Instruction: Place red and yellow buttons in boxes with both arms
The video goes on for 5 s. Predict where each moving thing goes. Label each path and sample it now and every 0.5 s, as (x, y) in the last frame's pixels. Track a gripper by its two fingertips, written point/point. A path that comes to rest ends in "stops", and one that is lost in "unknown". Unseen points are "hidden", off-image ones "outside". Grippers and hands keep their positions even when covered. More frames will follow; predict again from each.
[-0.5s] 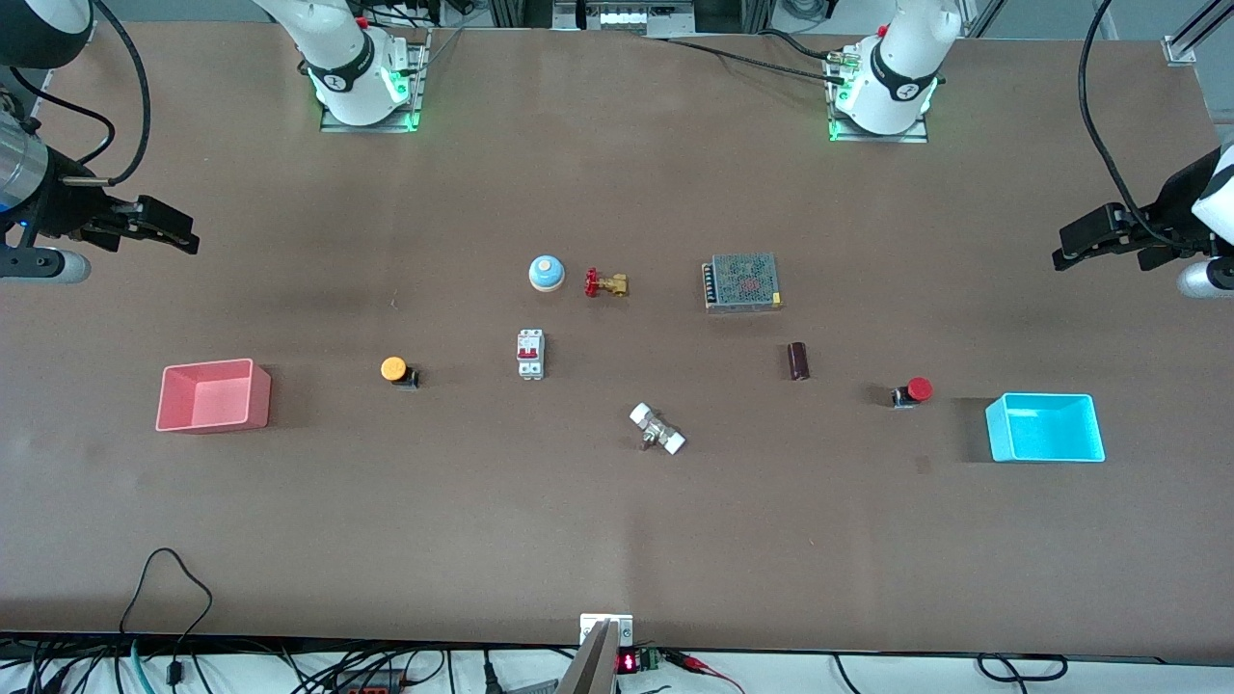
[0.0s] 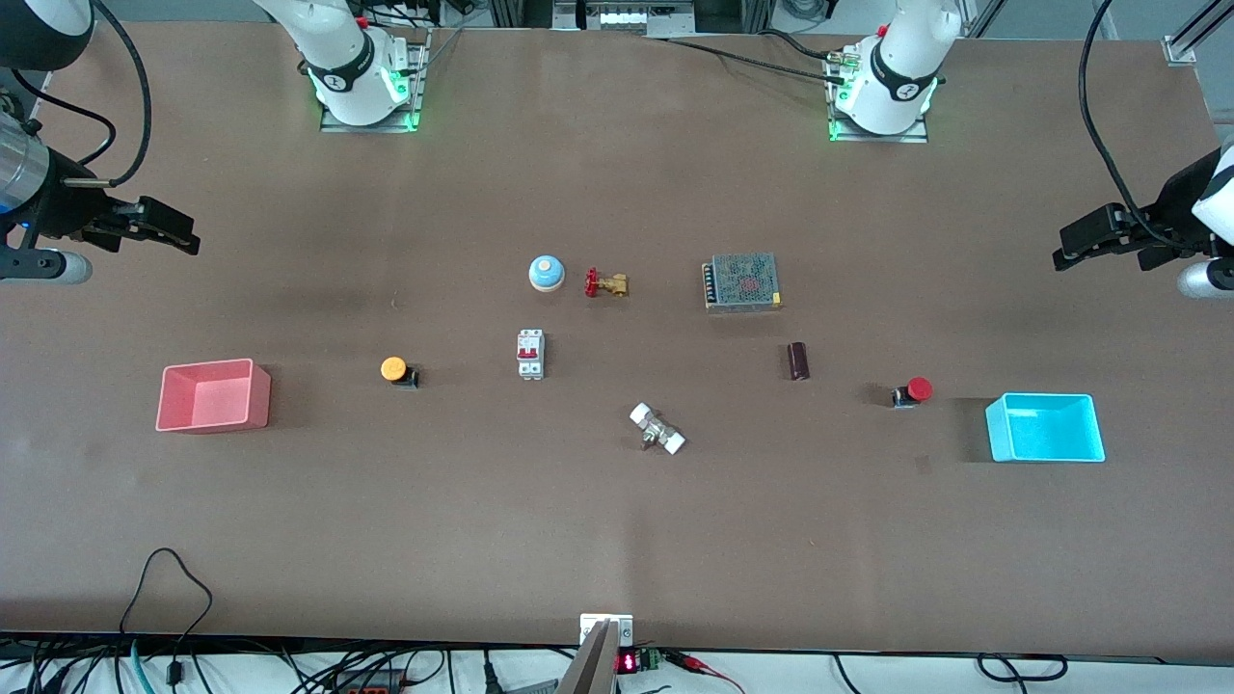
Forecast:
yellow button: (399, 372) (399, 372) (399, 372) (399, 372) (399, 372) (399, 372) (399, 372) (399, 372) (348, 368) (216, 358) (188, 384)
red button: (912, 393) (912, 393) (912, 393) (912, 393) (912, 393) (912, 393) (912, 393) (925, 393) (976, 392) (1047, 393) (1064, 408)
robot's left gripper: (1056, 264)/(1134, 265) (1009, 303)/(1079, 304) (946, 366)/(1008, 367) (911, 392)/(965, 392) (896, 391)/(947, 391) (888, 384)/(937, 383) (892, 386)/(925, 386) (900, 387)/(919, 388) (985, 373)/(1006, 374) (1056, 377)/(1078, 376) (1047, 403)/(1067, 404)
robot's right gripper: (121, 246)/(193, 248) (193, 286)/(260, 284) (277, 338)/(335, 342) (344, 361)/(398, 362) (361, 375)/(413, 375) (368, 376)/(417, 376) (376, 379)/(425, 378) (394, 380)/(417, 379) (375, 384)/(398, 383) (195, 369)/(222, 366) (179, 402)/(205, 398)

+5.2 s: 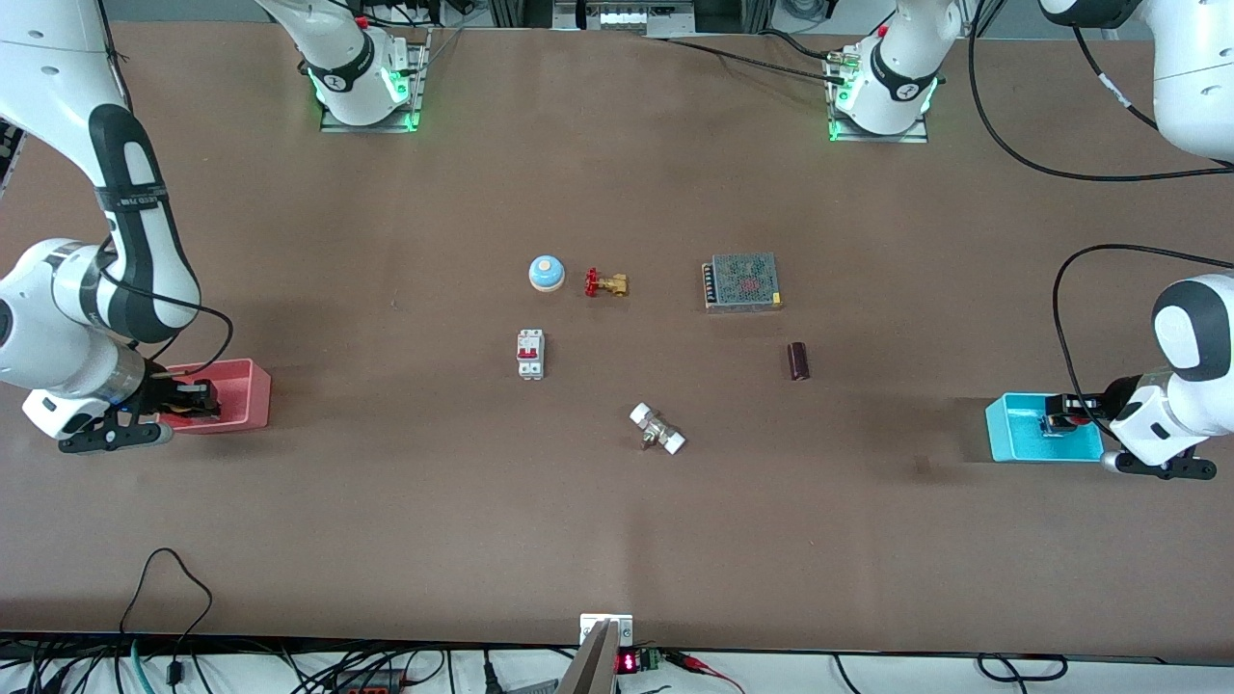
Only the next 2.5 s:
yellow button: (193, 399) (207, 398) (217, 398) stops
robot's left gripper: (1052, 412)/(1073, 413) (1042, 411)/(1062, 413) (1032, 414)/(1051, 415) (1025, 417)/(1061, 419) (1049, 427)/(1106, 433) (1043, 372)/(1114, 378)
robot's right gripper: (189, 413)/(214, 409) (209, 410)/(233, 406) (205, 409)/(241, 404) (188, 411)/(241, 403) (99, 363)/(166, 351) (65, 280)/(144, 261)

